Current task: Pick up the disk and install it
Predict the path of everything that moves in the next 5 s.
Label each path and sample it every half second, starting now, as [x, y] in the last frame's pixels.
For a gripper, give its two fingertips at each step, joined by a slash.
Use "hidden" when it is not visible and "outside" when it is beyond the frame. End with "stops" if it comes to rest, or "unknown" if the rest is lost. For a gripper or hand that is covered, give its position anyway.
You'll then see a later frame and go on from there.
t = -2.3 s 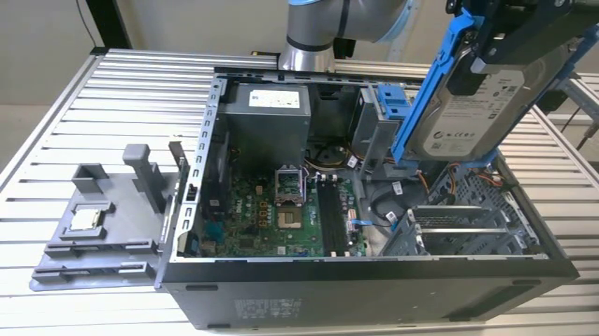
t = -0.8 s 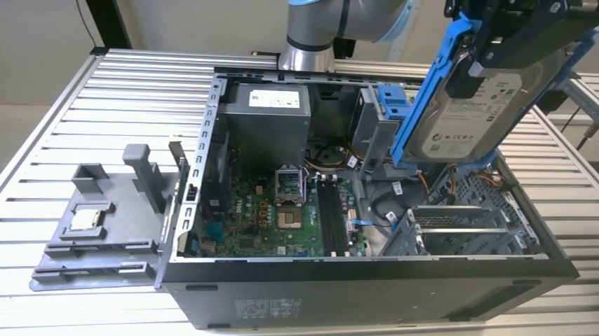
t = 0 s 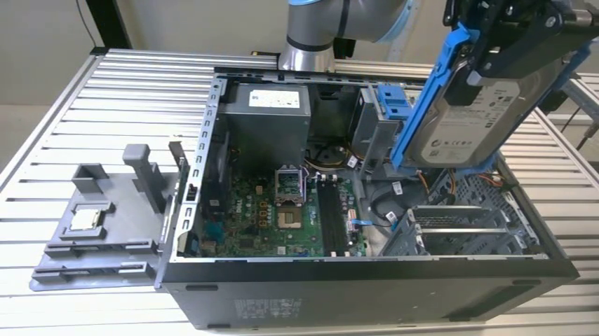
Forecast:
hard disk in blue caddy: [484, 96] [489, 103] [496, 109] [503, 114] [508, 118] [510, 121] [512, 124] [514, 127] [516, 130] [516, 135] [514, 143]
gripper: [454, 93]/[454, 93] [460, 99]/[460, 99] [467, 104]/[467, 104] [474, 108]/[474, 108] [479, 113]/[479, 113] [485, 118]/[485, 118] [486, 119]/[486, 119] [486, 120]/[486, 120] [487, 123]/[487, 123] [488, 129]/[488, 129] [489, 138]/[489, 138]

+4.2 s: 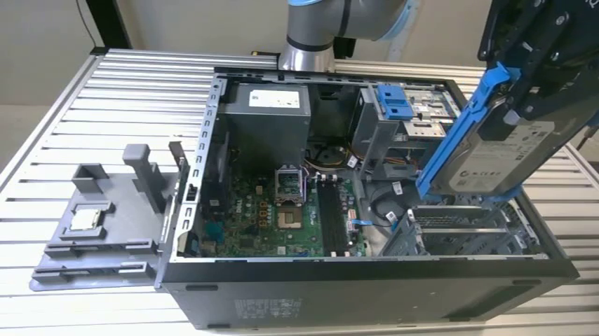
hard disk in blue caddy: [517, 131] [515, 138] [514, 146] [512, 153] [510, 160] [508, 163] [507, 164] [505, 168] [504, 172] [502, 175] [498, 180]
gripper: [488, 125]/[488, 125] [488, 132]/[488, 132] [489, 142]/[489, 142] [486, 149]/[486, 149] [484, 155]/[484, 155] [482, 156]/[482, 156] [483, 157]/[483, 157] [484, 159]/[484, 159] [481, 164]/[481, 164] [477, 170]/[477, 170] [473, 176]/[473, 176]

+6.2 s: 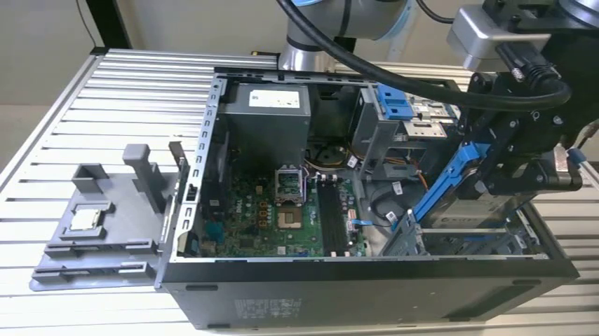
hard disk in blue caddy: [490, 190] [490, 190] [490, 190] [490, 190] [463, 218] [444, 239] stops
gripper: [468, 184]/[468, 184] [468, 184]/[468, 184] [468, 184]/[468, 184] [468, 184]/[468, 184] [458, 146]/[492, 212] [458, 146]/[492, 212] [458, 146]/[492, 212] [458, 146]/[492, 212] [460, 151]/[496, 216] [461, 157]/[501, 220] [461, 157]/[502, 220]

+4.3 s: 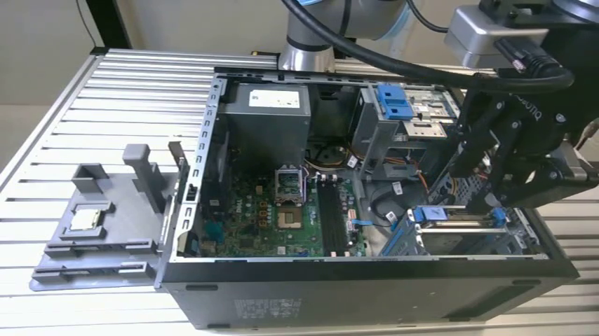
gripper: [461, 155]/[500, 219] [461, 157]/[501, 220] [461, 158]/[502, 221] [461, 158]/[502, 221] [461, 158]/[502, 221] [469, 157]/[511, 219] [480, 157]/[523, 218] [488, 158]/[532, 217] [491, 156]/[535, 213] [488, 154]/[531, 210] [485, 153]/[528, 210]

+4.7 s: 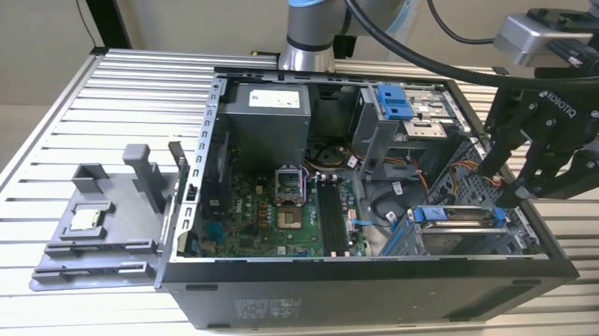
gripper: [486, 154]/[529, 210] [487, 153]/[531, 210] [493, 153]/[539, 209] [495, 153]/[542, 209] [495, 155]/[545, 211] [492, 158]/[543, 214] [489, 157]/[540, 211] [484, 151]/[535, 203] [487, 149]/[538, 200] [491, 149]/[543, 199] [492, 149]/[544, 200]

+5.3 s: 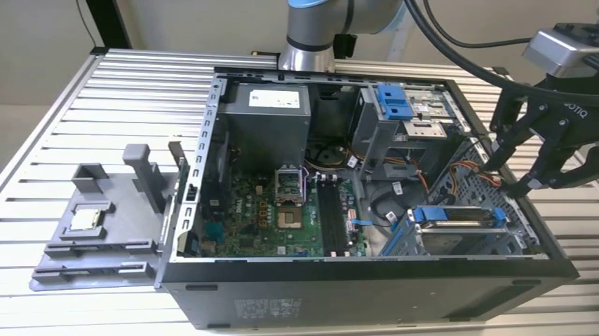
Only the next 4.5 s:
gripper: [503, 170]/[520, 187] [510, 181]/[510, 181] [510, 181]/[510, 181] [510, 181]/[510, 181] [510, 181]/[510, 181] [510, 181]/[510, 181] [511, 182]/[511, 182] [512, 186]/[512, 186] [510, 191]/[510, 191] [501, 194]/[501, 194]

